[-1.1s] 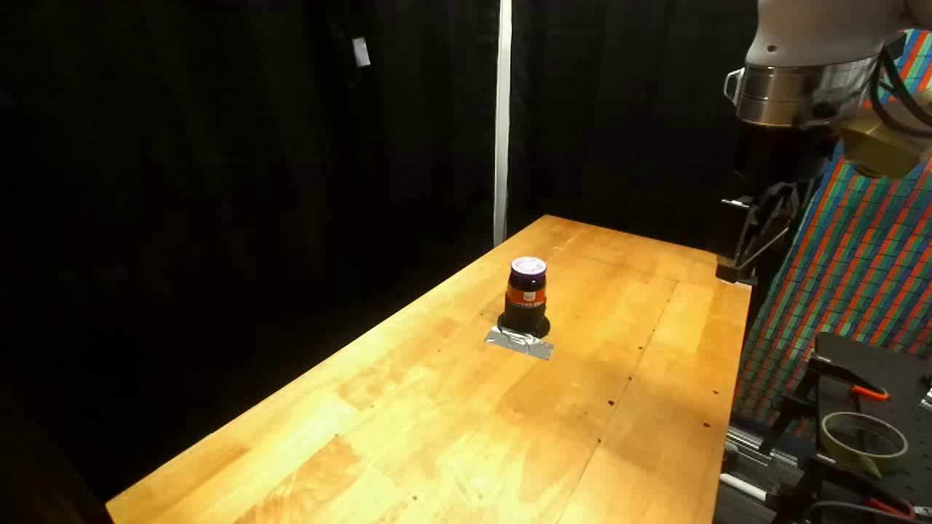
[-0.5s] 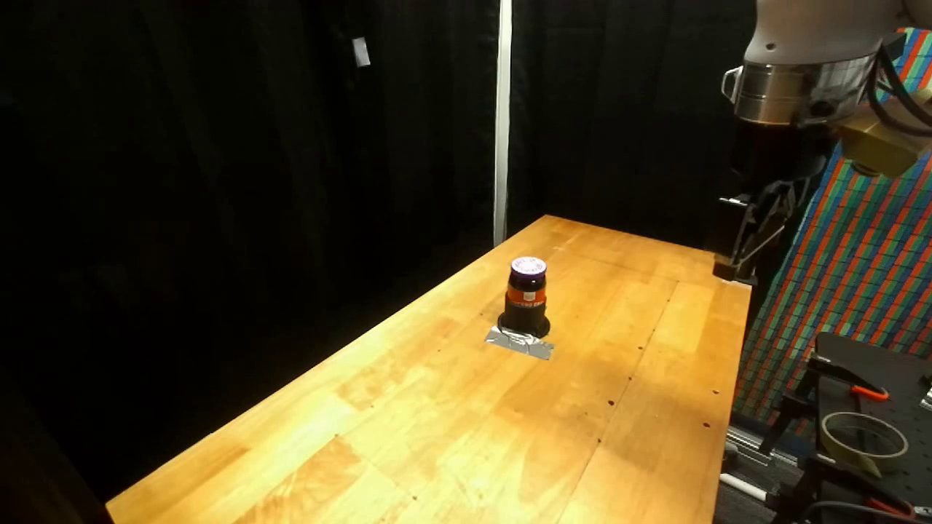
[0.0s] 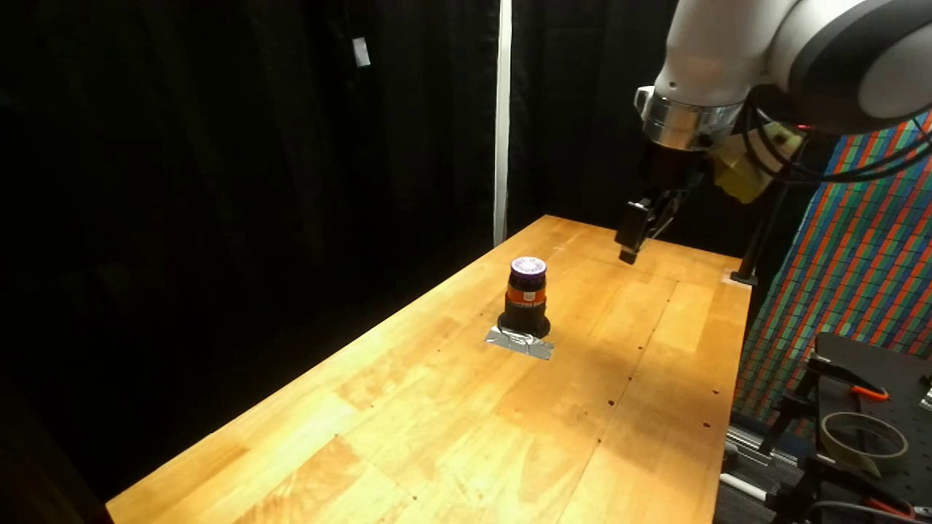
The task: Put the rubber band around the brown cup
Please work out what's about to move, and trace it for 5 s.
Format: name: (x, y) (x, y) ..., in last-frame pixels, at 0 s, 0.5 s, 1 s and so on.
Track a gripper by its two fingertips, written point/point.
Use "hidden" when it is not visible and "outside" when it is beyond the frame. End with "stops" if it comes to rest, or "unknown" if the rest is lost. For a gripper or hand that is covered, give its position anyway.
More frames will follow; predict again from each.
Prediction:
thin rubber band: (633, 249) (561, 237) (523, 248) (514, 259) (517, 266) (521, 271) (530, 279) (537, 288) (535, 289) (538, 287) (536, 278)
gripper: (655, 229)/(626, 258) (569, 226)/(546, 244) (529, 243)/(509, 259) (520, 256)/(499, 275) (529, 266)/(510, 285) (533, 264)/(515, 284) (546, 273)/(530, 294) (559, 280)/(544, 302) (559, 290)/(546, 311) (567, 302)/(563, 309) (567, 282)/(562, 288)

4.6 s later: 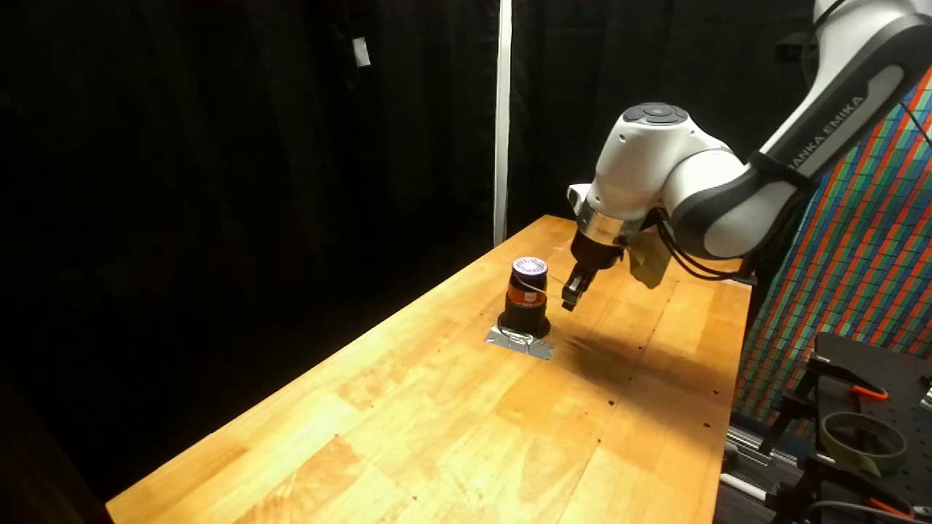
gripper: (570, 303)/(566, 308) (564, 275)/(559, 281) (555, 273)/(549, 278) (562, 284)/(556, 289) (575, 301)/(568, 305) (580, 292)/(574, 295) (586, 285)/(578, 288) (584, 279)/(578, 282) (567, 273)/(561, 277) (576, 232)/(571, 236) (593, 216)/(588, 221)

